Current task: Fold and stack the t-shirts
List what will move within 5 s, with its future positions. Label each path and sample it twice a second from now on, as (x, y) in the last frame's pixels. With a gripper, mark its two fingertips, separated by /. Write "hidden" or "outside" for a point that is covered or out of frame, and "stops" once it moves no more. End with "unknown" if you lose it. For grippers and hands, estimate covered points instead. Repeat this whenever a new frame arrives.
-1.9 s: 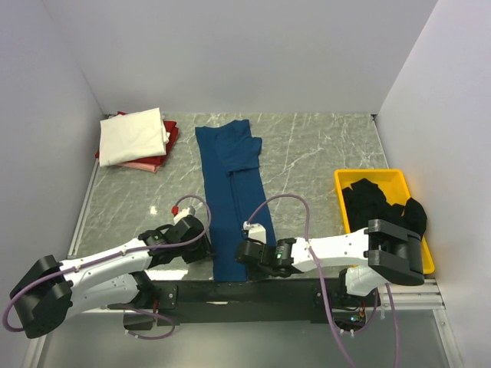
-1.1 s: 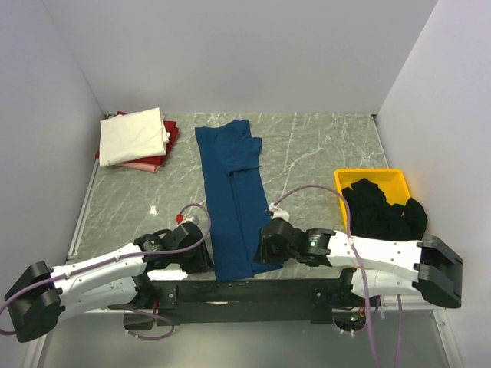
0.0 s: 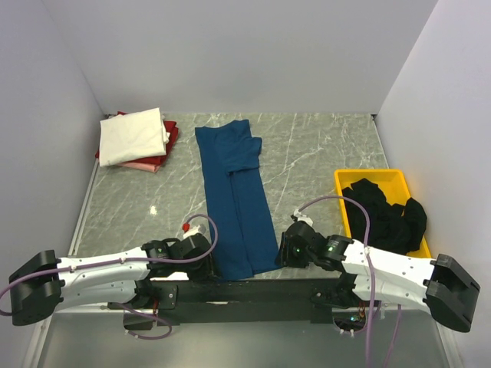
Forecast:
blue t-shirt with cartoon print: (237, 200) (237, 200) (237, 200) (237, 201) (238, 206) (238, 194) (238, 183) (237, 180) stops
robot's left gripper: (213, 279)/(221, 277) (213, 279)/(217, 277) (214, 277)/(222, 274) (219, 276)/(219, 276) (215, 275)/(215, 275) (219, 243)/(219, 243) (219, 198)/(219, 198) (213, 188)/(213, 188) (214, 176)/(214, 176) (202, 173)/(215, 164) (219, 190)/(223, 188)
robot's right gripper: (276, 261)/(284, 262) (277, 264)/(278, 264) (277, 264)/(278, 264) (276, 264)/(276, 264) (273, 278)/(273, 278) (273, 230)/(273, 230) (265, 194)/(265, 194) (262, 182)/(262, 182) (261, 174)/(261, 174) (259, 165)/(269, 169) (260, 192)/(270, 194)

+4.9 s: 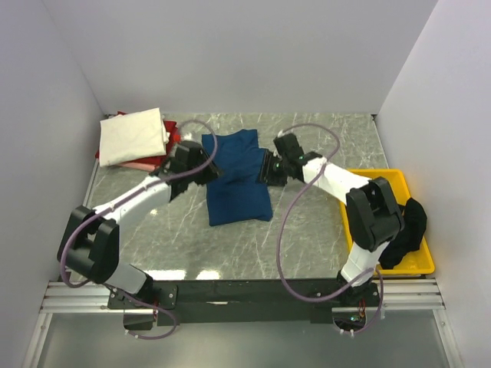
blue t-shirt with cartoon print: (236, 177) (236, 177) (236, 177) (237, 177) (239, 179) (241, 182) (241, 182) (237, 184) (231, 195) stops
robot's left gripper: (218, 175)/(222, 173) (208, 211)/(212, 209) (208, 223)/(214, 219) (212, 223)/(215, 222) (208, 215)/(208, 215) (209, 233)/(220, 227) (225, 227)/(228, 225) (214, 220)/(214, 220) (198, 241)/(206, 238) (202, 215)/(210, 212) (211, 194)/(215, 191)
robot's right gripper: (257, 181)/(267, 184) (274, 214)/(282, 217) (269, 212)/(275, 215) (268, 214)/(268, 215) (276, 208)/(276, 208) (280, 216)/(280, 216) (280, 217)/(280, 217) (277, 222)/(278, 222) (275, 236)/(281, 237) (259, 213)/(265, 215) (249, 191)/(254, 194)

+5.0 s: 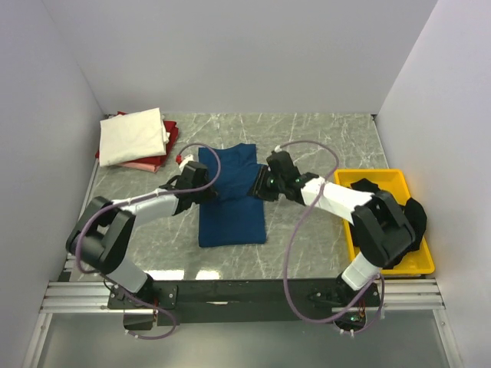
blue t-shirt with cartoon print: (231, 195) (230, 194) (230, 194) (230, 194) (230, 194) (230, 194) (230, 194) (233, 199) (234, 193) (234, 184) (233, 171)
robot's left gripper: (212, 194)/(216, 192) (208, 190)/(210, 189) (206, 183)/(209, 182) (192, 200)/(200, 195) (189, 231)/(197, 225) (192, 245)/(200, 238) (198, 242)/(199, 242) (204, 240)/(204, 240) (205, 225)/(205, 225) (204, 176)/(204, 176) (201, 147)/(201, 147)
robot's right gripper: (248, 194)/(254, 196) (250, 197)/(255, 199) (255, 193)/(261, 195) (269, 210)/(275, 212) (262, 234)/(270, 237) (256, 238)/(263, 241) (259, 240)/(259, 240) (264, 242)/(264, 242) (268, 228)/(268, 228) (265, 170)/(265, 170) (257, 139)/(257, 139)

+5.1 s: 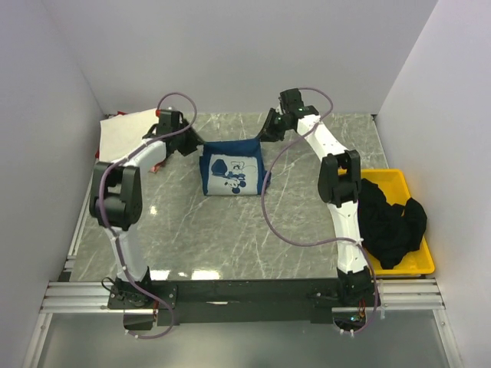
blue t-shirt with cartoon print: (233, 168) (233, 169) (233, 169) (233, 170) (233, 171) (233, 171) (231, 170) (215, 161) (178, 138) (159, 125) (149, 123)
robot's left gripper: (197, 148)/(204, 143) (199, 152)/(205, 147) (210, 185)/(210, 185) (208, 187)/(210, 186) (189, 171)/(204, 159) (196, 181)/(210, 171) (212, 177)/(217, 174) (193, 152)/(193, 152) (163, 121)/(163, 121) (150, 100)/(151, 100) (135, 106)/(135, 106)
robot's right gripper: (257, 139)/(260, 140) (265, 149)/(274, 154) (255, 170)/(263, 172) (263, 179)/(263, 179) (261, 178)/(263, 179) (261, 153)/(266, 155) (276, 149)/(281, 151) (272, 166)/(276, 167) (273, 171)/(277, 172) (271, 174)/(275, 175) (267, 177)/(271, 178)

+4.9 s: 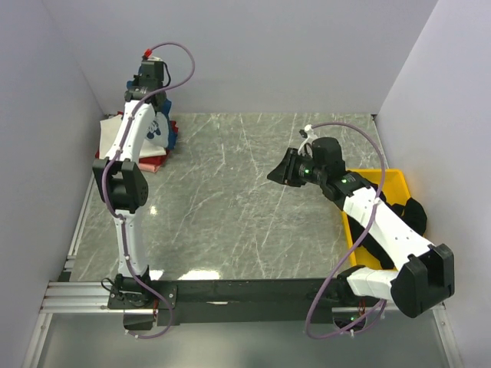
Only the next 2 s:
blue t-shirt with cartoon print: (151, 122) (140, 127) (137, 131) stops
robot's left gripper: (138, 103)/(138, 103) (119, 118)/(120, 118) (109, 122)/(133, 114) (158, 143)/(180, 131) (213, 192)/(238, 189)
robot's right gripper: (268, 176)/(272, 177) (263, 179)/(267, 180) (261, 180)/(270, 181) (266, 177)/(281, 179) (282, 185)/(298, 188)

